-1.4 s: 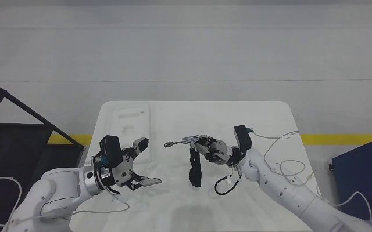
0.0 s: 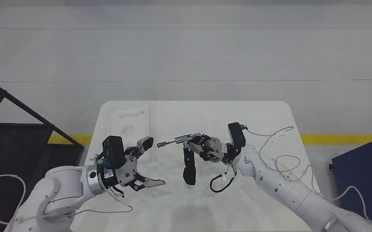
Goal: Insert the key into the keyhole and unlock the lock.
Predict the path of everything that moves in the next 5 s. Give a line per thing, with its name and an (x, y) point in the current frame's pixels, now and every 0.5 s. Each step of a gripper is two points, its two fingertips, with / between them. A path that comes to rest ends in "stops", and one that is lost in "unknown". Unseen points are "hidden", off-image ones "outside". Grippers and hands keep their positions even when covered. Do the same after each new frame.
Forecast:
robot's left gripper: (153, 139)/(166, 186) (155, 135)/(167, 182) (156, 135)/(168, 182) (157, 133)/(169, 180) (157, 133)/(169, 180) (157, 132)/(167, 175) (161, 130)/(170, 167) (167, 139)/(171, 155) (167, 143)/(169, 152) (170, 148)/(170, 148) (172, 143)/(173, 143)

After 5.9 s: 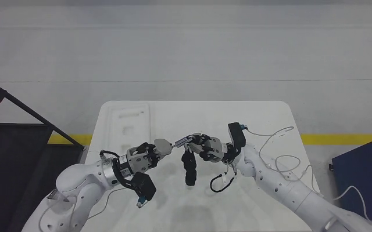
black-sleeved chain lock: (188, 162) (191, 160) (188, 162) (185, 161) (186, 161) (186, 161) (187, 156) (188, 149) (186, 153) (185, 156) (183, 157)
metal key: (167, 148) (167, 144) (169, 142) (171, 142) (170, 142) (169, 142) (171, 137) (172, 131) (168, 135) (165, 138) (164, 140)
robot's left gripper: (173, 146)/(173, 146) (173, 142)/(174, 142) (176, 141)/(176, 141) (179, 140)/(179, 141) (169, 130)/(176, 148) (150, 123)/(171, 165) (145, 122)/(155, 142) (149, 125)/(145, 139) (160, 131)/(136, 118) (167, 138)/(158, 129) (170, 141)/(164, 134)
robot's right gripper: (185, 143)/(185, 143) (186, 143)/(185, 143) (185, 143)/(185, 143) (185, 143)/(185, 143) (185, 143)/(185, 143) (185, 143)/(185, 143) (185, 141)/(185, 140) (189, 130)/(189, 130) (180, 138)/(180, 138) stops

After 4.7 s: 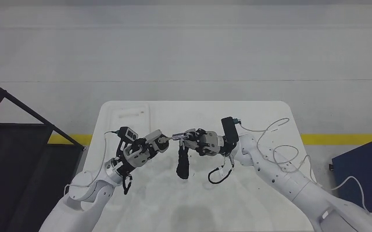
black-sleeved chain lock: (183, 157) (184, 157) (187, 155) (190, 156) (195, 155) (197, 169) (198, 173) (200, 170) (202, 165) (202, 162) (202, 162)
metal key: (164, 139) (164, 140) (169, 144) (172, 148) (178, 151) (185, 151) (190, 155) (193, 144) (194, 129) (194, 120) (191, 120)
robot's left gripper: (168, 139)/(160, 131) (169, 140)/(165, 136) (172, 145)/(172, 145) (175, 145)/(175, 145) (181, 152)/(181, 152) (188, 149)/(188, 149) (184, 139)/(193, 155) (160, 127)/(182, 160) (124, 116)/(137, 135) (122, 116)/(134, 134) (122, 116)/(134, 134)
robot's right gripper: (180, 140)/(180, 140) (181, 140)/(181, 140) (181, 140)/(181, 139) (183, 140)/(183, 139) (185, 140)/(185, 139) (188, 139)/(188, 138) (190, 140)/(190, 139) (198, 139)/(198, 138) (205, 123)/(205, 123) (201, 122)/(201, 122) (201, 130)/(201, 130)

